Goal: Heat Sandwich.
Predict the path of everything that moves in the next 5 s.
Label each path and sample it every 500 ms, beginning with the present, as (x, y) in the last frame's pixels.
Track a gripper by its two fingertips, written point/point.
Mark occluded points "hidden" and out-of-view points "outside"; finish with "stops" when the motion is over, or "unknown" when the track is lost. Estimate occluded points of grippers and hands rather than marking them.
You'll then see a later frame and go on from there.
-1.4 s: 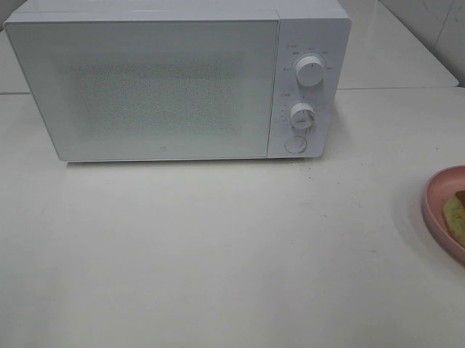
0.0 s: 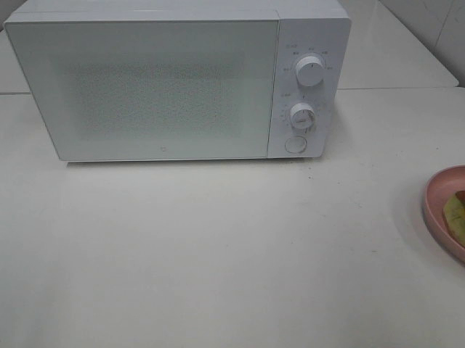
black gripper: outside outside outside outside (427, 91)/(459, 94) (373, 120)/(430, 123) (324, 153)/(391, 154) (300, 158)/(368, 159) (315, 144)/(355, 174) (321, 141)/(333, 198) (321, 156)/(324, 177)

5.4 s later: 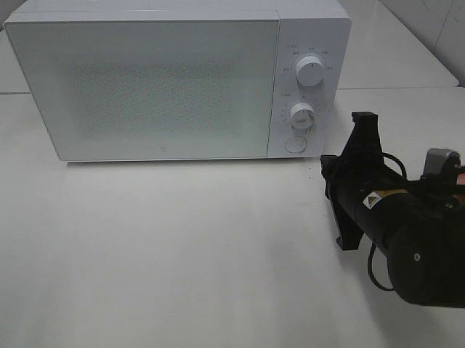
white microwave door: (151, 91) (151, 91) (151, 91) (151, 91) (151, 95) (135, 124) (92, 153) (78, 160) stops
black gripper: (323, 157)/(323, 165) (310, 149)/(311, 156) (300, 146)/(301, 152) (295, 143)/(296, 149) (293, 141)/(294, 147) (293, 141)/(294, 146) (293, 141)/(294, 146) (296, 140)/(296, 145) (296, 151)/(297, 156) (293, 178)/(296, 182) (319, 215)/(326, 216)

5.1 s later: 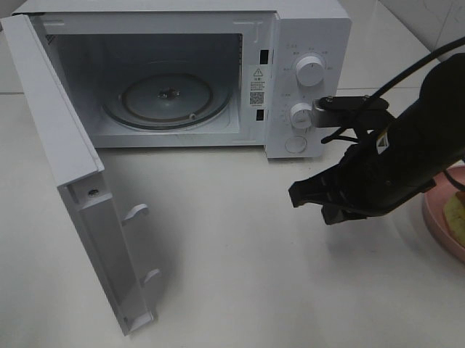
pink plate: (464, 216) (464, 216) (464, 216) (464, 216) (464, 216) (464, 216) (464, 216) (464, 216) (464, 215) (464, 207) (464, 196)
sandwich: (464, 213) (464, 213) (464, 213) (464, 213) (464, 213) (464, 213) (464, 213) (464, 213) (464, 212) (464, 203) hidden
black gripper: (328, 223)/(336, 223) (362, 225)/(378, 218) (383, 223)/(448, 204) (383, 229)/(449, 212) (383, 235)/(451, 219) (383, 242)/(452, 227) (400, 244)/(449, 229) (421, 239)/(444, 229) (436, 239)/(446, 232) (445, 237)/(453, 230) (449, 228)/(458, 220)

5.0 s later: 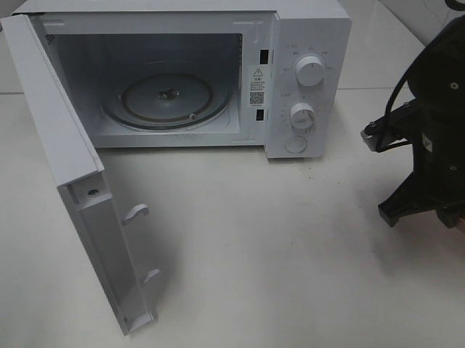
pink plate: (464, 196) (464, 188) (441, 194) (409, 200) (356, 200) (316, 195) (281, 194) (250, 191) (232, 178) (203, 166) (186, 152)
sandwich: hidden hidden hidden (422, 197) (368, 193) (328, 186) (294, 184) (264, 181) (245, 169) (217, 156) (201, 143)
black gripper: (449, 228)/(458, 220) (433, 227)/(443, 220) (416, 237)/(424, 229) (394, 249)/(401, 240) (362, 251)/(367, 241) (337, 241)/(341, 231) (314, 233)/(318, 223) (296, 225)/(298, 215) (280, 209)/(283, 200) (248, 196)/(251, 186) (229, 178)/(232, 169)

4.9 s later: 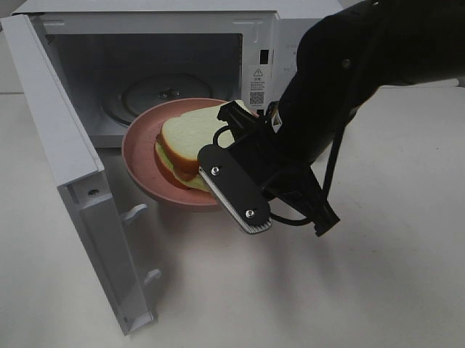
pink plate: (190, 154) (173, 141) (158, 127) (151, 118) (153, 112) (161, 105) (169, 97) (172, 94) stops
sandwich: (204, 146) (187, 132) (171, 119) (163, 111) (164, 106) (171, 99) (179, 91) (182, 88) stops
black gripper: (233, 181)/(236, 173) (212, 165)/(215, 157) (194, 149)/(197, 141) (182, 140)/(185, 132) (177, 135)/(180, 127) (179, 128)/(182, 120) (185, 120)/(187, 113) (187, 117)/(189, 109) (186, 122)/(189, 104) (189, 128)/(192, 96) (200, 143)/(201, 95)

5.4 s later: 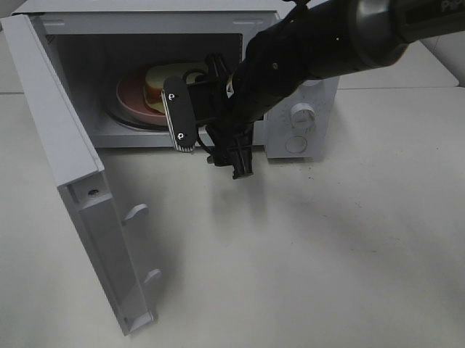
black gripper: (213, 159)/(209, 98) (242, 173)/(244, 118) (289, 198)/(308, 163) (334, 216)/(368, 201) outside outside outside outside outside outside outside

